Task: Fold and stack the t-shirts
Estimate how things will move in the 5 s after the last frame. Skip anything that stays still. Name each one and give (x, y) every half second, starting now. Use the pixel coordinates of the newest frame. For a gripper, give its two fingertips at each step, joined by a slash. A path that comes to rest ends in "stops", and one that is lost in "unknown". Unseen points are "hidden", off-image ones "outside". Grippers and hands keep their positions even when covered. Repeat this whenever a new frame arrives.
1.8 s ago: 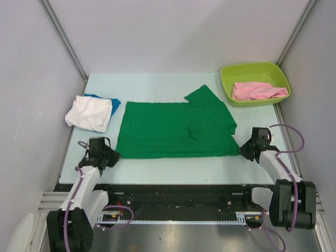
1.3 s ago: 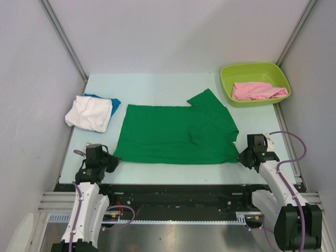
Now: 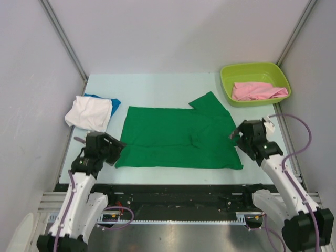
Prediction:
robot's left gripper: (120, 155)/(126, 145) (126, 119)/(133, 111) (130, 112)/(137, 106) (130, 112)/(137, 106) (130, 117)/(136, 111) (127, 118)/(133, 112) (128, 118)/(133, 112) (128, 119)/(134, 113) (125, 119)/(131, 113) (123, 102)/(129, 96) (128, 110)/(135, 106)
robot's right gripper: (232, 136)/(246, 149) (214, 112)/(230, 118) (209, 89)/(223, 93) (203, 90)/(215, 92) (206, 92)/(214, 94) (211, 93)/(213, 94) (205, 92)/(215, 94) (207, 93)/(213, 94) (211, 94)/(211, 94) (209, 96)/(209, 96) (207, 97)/(207, 97)

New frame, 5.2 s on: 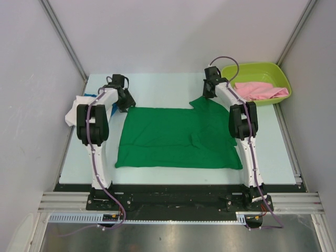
green t-shirt: (181, 137) (181, 137) (180, 137) (180, 138) (180, 140) (180, 144) (179, 147) stops
robot's left gripper: (127, 111)/(134, 107) (128, 109)/(132, 107) (131, 108)/(131, 108) (129, 109)/(129, 109) (124, 121)/(124, 121) (122, 127)/(122, 127) (120, 134)/(120, 134) (113, 151)/(126, 141) (111, 138)/(124, 127) (112, 141)/(125, 130) (112, 143)/(126, 132)
robot's right gripper: (207, 98)/(207, 98) (207, 98)/(207, 98) (207, 100)/(207, 100) (214, 107)/(214, 107) (229, 107)/(229, 107) (239, 116)/(239, 116) (239, 133)/(239, 133) (222, 153)/(239, 162) (212, 146)/(230, 150) (203, 142)/(212, 143) (205, 145)/(205, 145)

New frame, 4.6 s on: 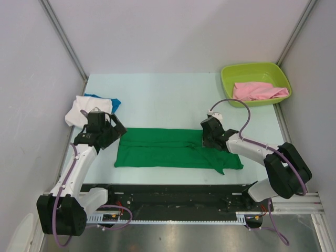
robot's left gripper: (112, 141)/(126, 130) (112, 143)/(126, 132) (112, 145)/(126, 134) (112, 144)/(126, 134) (112, 145)/(126, 135) (112, 144)/(126, 135) (112, 144)/(126, 135) (112, 144)/(126, 135) (112, 145)/(126, 135) (119, 144)/(132, 135) (127, 147)/(140, 139)
robot's right gripper: (204, 143)/(210, 143) (204, 146)/(204, 146) (191, 156)/(203, 155) (223, 131)/(239, 139) (232, 136)/(236, 138) (238, 136)/(238, 136) (240, 128)/(240, 128) (240, 130)/(240, 130) (237, 116)/(250, 127) (222, 133)/(237, 142) (216, 152)/(230, 162)

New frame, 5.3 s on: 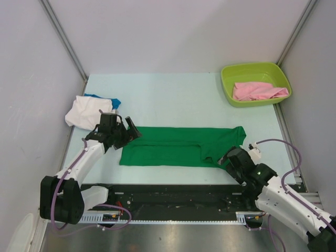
green t-shirt: (184, 148) (184, 148) (184, 147) (180, 144) (172, 136) (164, 128) (161, 126) (163, 124) stops
robot's left gripper: (127, 143)/(141, 135) (127, 143)/(141, 136) (126, 142)/(140, 134) (124, 143)/(138, 135) (124, 143)/(138, 135) (124, 141)/(138, 133) (125, 140)/(139, 132) (126, 140)/(140, 131) (121, 149)/(135, 141) (113, 152)/(128, 142) (113, 146)/(127, 136)
robot's right gripper: (219, 161)/(232, 173) (218, 159)/(230, 171) (222, 158)/(226, 162) (225, 152)/(225, 152) (212, 124)/(212, 124) (193, 101)/(193, 101) (189, 101)/(189, 101) (196, 97)/(210, 101) (195, 112)/(212, 113) (170, 148)/(188, 145) (163, 171)/(179, 173)

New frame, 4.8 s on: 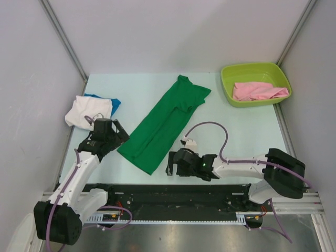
green t-shirt: (163, 123) (163, 123) (163, 123) (164, 123) (167, 125) (173, 129) (176, 130) (179, 130) (180, 131) (180, 131) (181, 135)
robot's left gripper: (112, 146)/(127, 136) (113, 146)/(128, 136) (113, 147)/(127, 137) (111, 147)/(126, 137) (113, 148)/(127, 138) (116, 147)/(130, 138) (129, 150)/(143, 143) (145, 174)/(158, 172) (155, 171)/(162, 169) (159, 173)/(159, 173) (159, 179)/(159, 179)
robot's right gripper: (167, 170)/(184, 171) (148, 168)/(161, 173) (144, 167)/(152, 171) (151, 170)/(151, 170) (162, 170)/(162, 170) (183, 178)/(183, 178) (201, 175)/(201, 175) (201, 176)/(201, 176) (201, 177)/(201, 177) (201, 177)/(201, 177) (204, 181)/(204, 181)

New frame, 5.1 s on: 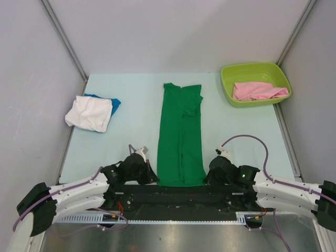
green t-shirt: (181, 136) (181, 130) (181, 123) (181, 119) (181, 117) stops
robot's left gripper: (159, 180)/(159, 180) (164, 165)/(164, 165) (158, 147)/(158, 147) (166, 130)/(166, 130) (164, 122)/(164, 122) (151, 93)/(161, 84) (148, 131)/(160, 124) (151, 141)/(161, 134) (151, 141)/(162, 135) (152, 142)/(163, 136) (148, 152)/(160, 146)
robot's right gripper: (205, 181)/(205, 181) (203, 169)/(203, 169) (203, 144)/(203, 144) (198, 128)/(198, 128) (199, 123)/(199, 123) (200, 94)/(208, 104) (184, 111)/(199, 113) (171, 132)/(186, 133) (170, 117)/(184, 120) (177, 108)/(191, 111) (214, 112)/(231, 118)

